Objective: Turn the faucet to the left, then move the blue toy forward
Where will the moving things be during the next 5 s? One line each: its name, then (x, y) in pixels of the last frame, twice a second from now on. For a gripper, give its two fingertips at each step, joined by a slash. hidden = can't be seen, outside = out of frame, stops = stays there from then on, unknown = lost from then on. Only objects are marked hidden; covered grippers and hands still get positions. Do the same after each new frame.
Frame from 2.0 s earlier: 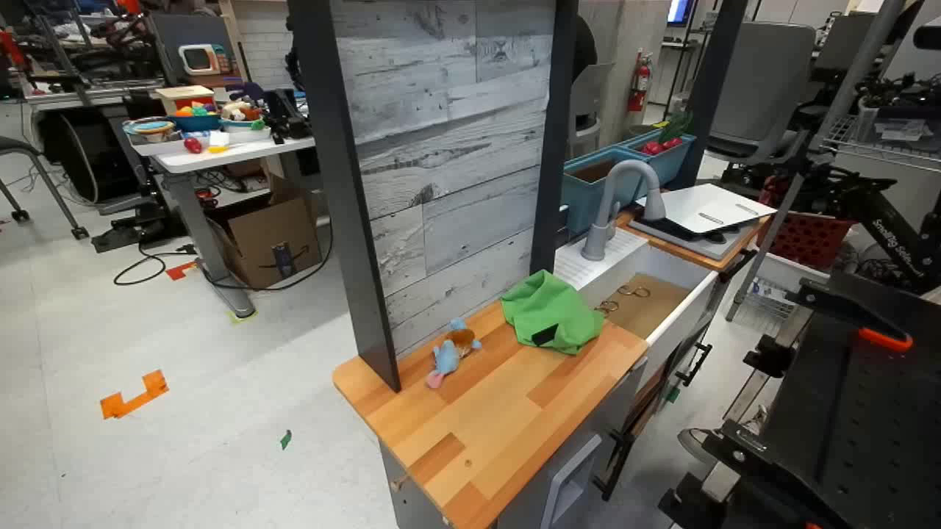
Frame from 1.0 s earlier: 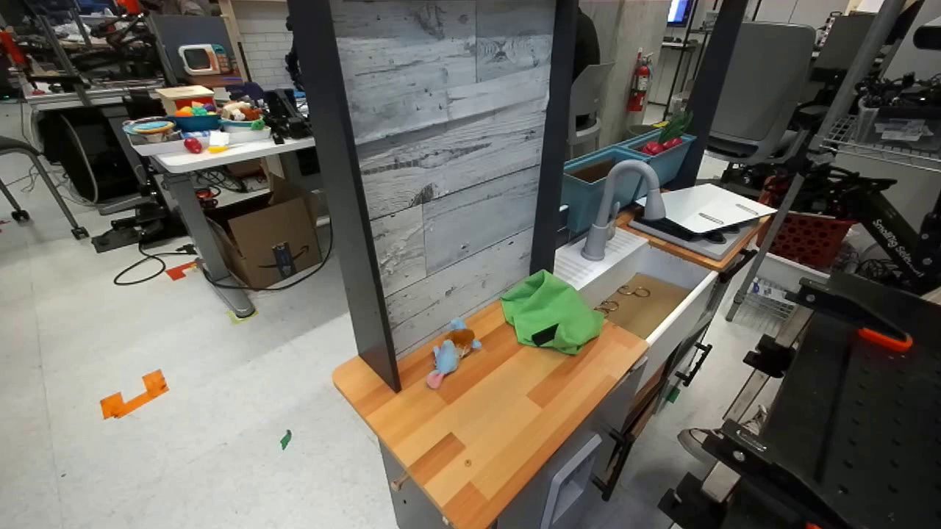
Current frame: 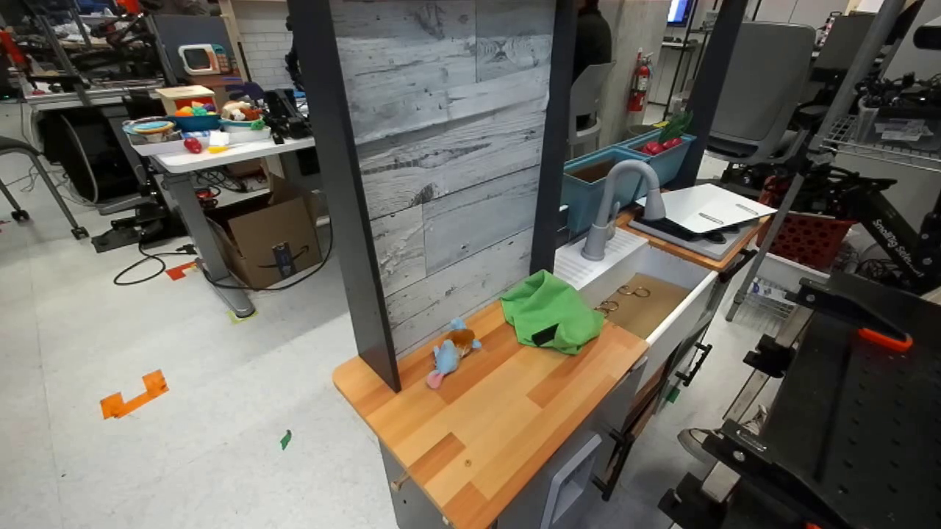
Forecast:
gripper: outside outside/(870, 43) (778, 67)/(774, 100) (754, 100)/(743, 128) (754, 97)/(742, 126) (737, 104)/(720, 133) (709, 125)/(691, 146) (696, 137)/(680, 157) (693, 160)/(676, 179) (676, 175)/(660, 194) (654, 185)/(641, 199)

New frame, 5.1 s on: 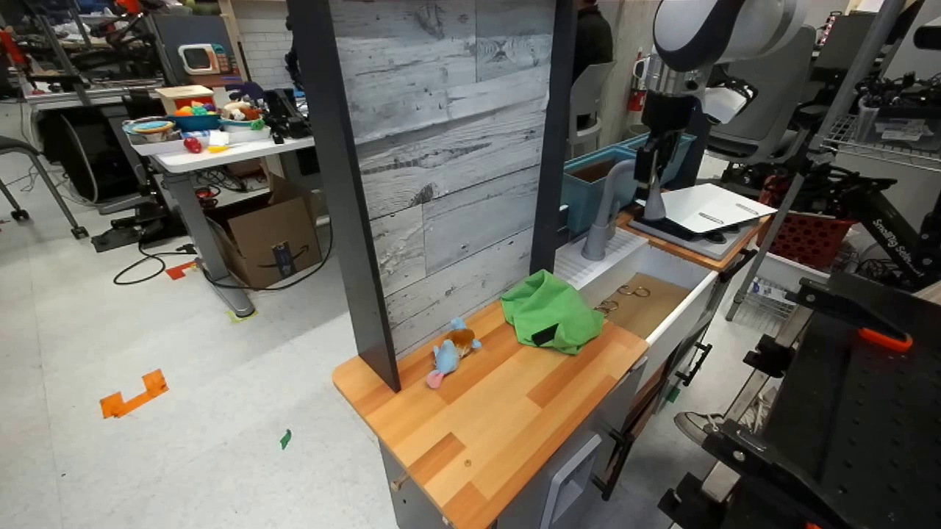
gray toy faucet: (619, 203) (619, 204) (617, 204) (615, 205) (612, 206) (607, 207) (601, 209) stops
gripper: (653, 188)/(643, 199) (653, 194)/(648, 199) (651, 194)/(644, 198) (648, 195)/(638, 199) (639, 197)/(628, 200) (628, 197)/(615, 199) (612, 197)/(598, 197) (602, 197)/(580, 197) (608, 189)/(563, 188) (644, 185)/(600, 192) (647, 205)/(615, 225)

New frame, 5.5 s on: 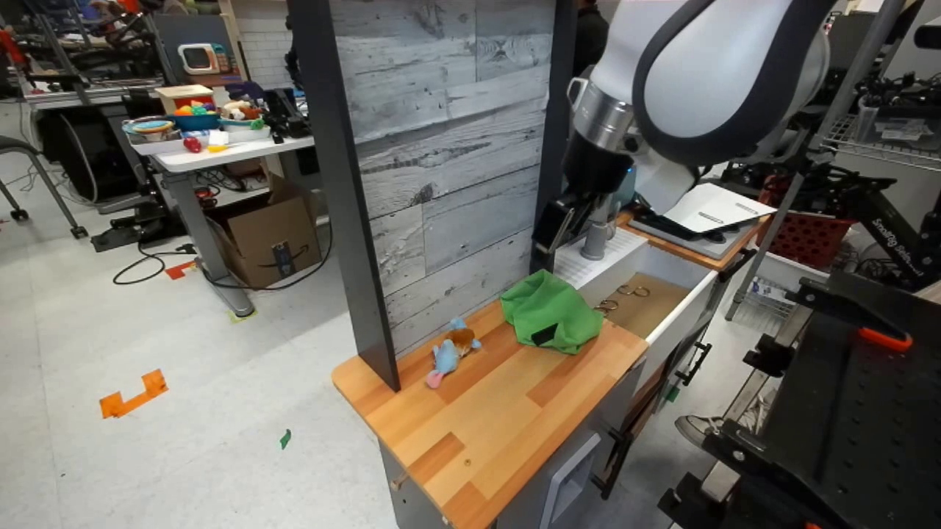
blue plush toy: (453, 351) (453, 351) (453, 351) (453, 351) (453, 351) (453, 351) (453, 350) (457, 344) (472, 346) (500, 381) (506, 399)
gripper: (571, 234)/(542, 260) (527, 277)/(500, 311) (526, 274)/(499, 307) (522, 285)/(491, 316) (505, 309)/(463, 333) (481, 320)/(434, 338) (470, 340)/(438, 353) (458, 338)/(450, 342) (468, 333)/(461, 336) (503, 374)/(498, 379) (503, 388)/(498, 394)

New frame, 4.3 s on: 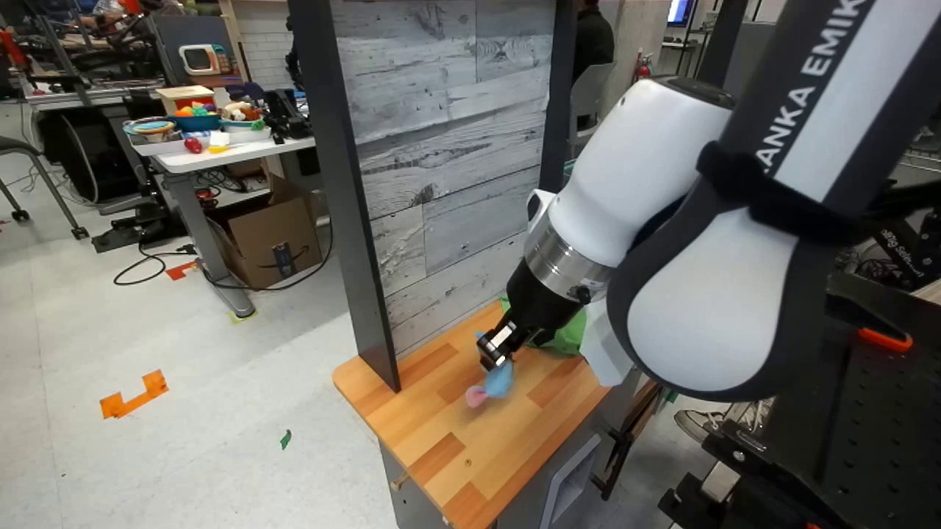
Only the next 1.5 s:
blue plush toy: (497, 373) (507, 395) (503, 405) (499, 415)
gripper: (493, 361)/(488, 366) (505, 384)/(500, 389) (497, 399)/(492, 405) (499, 381)/(473, 407)

